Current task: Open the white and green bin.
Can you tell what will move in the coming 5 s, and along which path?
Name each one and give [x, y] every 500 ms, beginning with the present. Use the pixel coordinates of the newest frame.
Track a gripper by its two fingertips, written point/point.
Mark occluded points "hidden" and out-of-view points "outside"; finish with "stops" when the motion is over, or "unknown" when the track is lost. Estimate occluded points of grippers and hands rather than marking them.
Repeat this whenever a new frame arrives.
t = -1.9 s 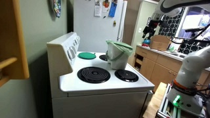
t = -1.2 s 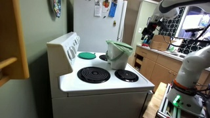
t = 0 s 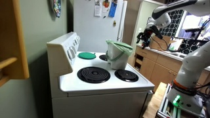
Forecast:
gripper: [143, 49]/[137, 44] [138, 50]/[134, 43] [137, 49]/[133, 42] [133, 49]/[130, 42] [130, 50]/[128, 43] [129, 50]/[126, 42] [128, 48]/[126, 40] [128, 45]/[126, 37] [129, 40]/[126, 31] [130, 41]/[127, 33] [130, 48]/[127, 40]

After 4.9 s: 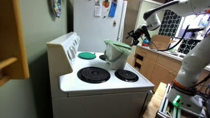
white bin with green lid: [117, 54] [117, 54] [117, 54] [117, 54] [117, 54] [116, 53] [116, 53] [116, 51] [116, 50] [115, 49] [115, 48]
gripper: [131, 46]/[126, 39] [130, 48]/[127, 40] [128, 49]/[126, 42] [126, 49]/[125, 41] [126, 46]/[125, 38] [127, 44]/[126, 35] [126, 41]/[125, 32] [124, 35]/[123, 26] [120, 29]/[120, 20] [117, 26]/[117, 16] [115, 22]/[115, 11]

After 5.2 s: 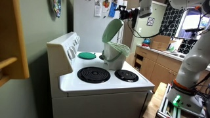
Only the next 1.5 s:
gripper: [114, 22]/[114, 11] [116, 24]/[115, 14] [125, 27]/[122, 19] [136, 28]/[134, 19]

